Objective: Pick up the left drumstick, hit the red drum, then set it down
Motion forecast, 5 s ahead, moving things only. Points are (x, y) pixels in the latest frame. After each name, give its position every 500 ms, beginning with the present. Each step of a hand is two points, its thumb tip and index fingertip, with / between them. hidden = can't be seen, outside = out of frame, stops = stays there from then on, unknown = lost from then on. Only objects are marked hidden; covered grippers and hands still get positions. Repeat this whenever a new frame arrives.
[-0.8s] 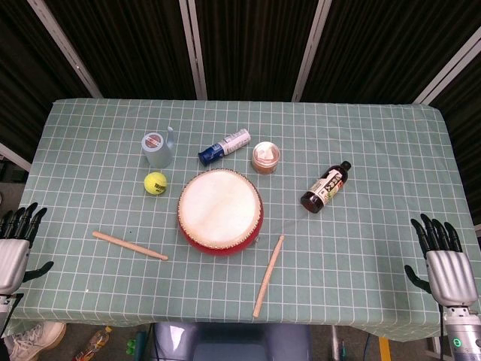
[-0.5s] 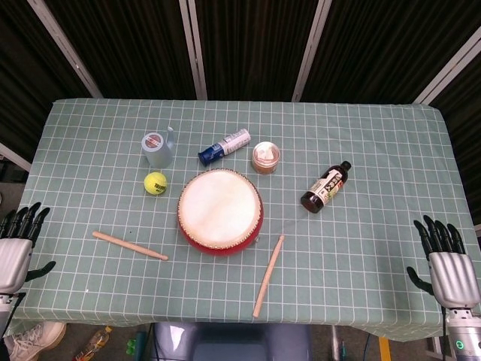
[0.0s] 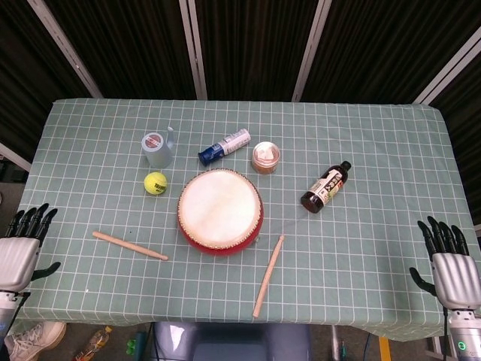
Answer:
wooden drumstick: (130, 246) (130, 246) (130, 246) (130, 246) (130, 246) (132, 246) (138, 236) (153, 207) (178, 193) (185, 197) (196, 191)
left robot hand: (60, 264)/(56, 210) (71, 258)/(72, 218) (82, 252)/(85, 226) (97, 248)/(100, 232) (112, 246)/(115, 233) (117, 245)/(120, 236) (120, 235)/(121, 227) (134, 207)/(133, 197) (159, 193)/(159, 184) (169, 197)/(169, 189) (177, 190)/(177, 180)

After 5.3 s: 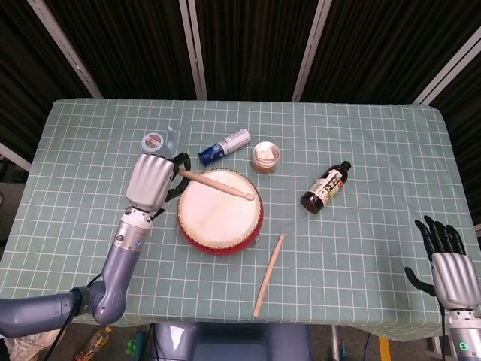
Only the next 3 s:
wooden drumstick: (210, 183) (183, 203) (171, 218) (159, 240) (150, 248) (157, 251) (157, 251)
left robot hand: (187, 179)/(187, 168) (164, 201)/(164, 193) (152, 216)/(153, 208) (143, 236)/(144, 229) (138, 248)/(142, 234) (124, 257)/(134, 213) (84, 259)/(85, 205)

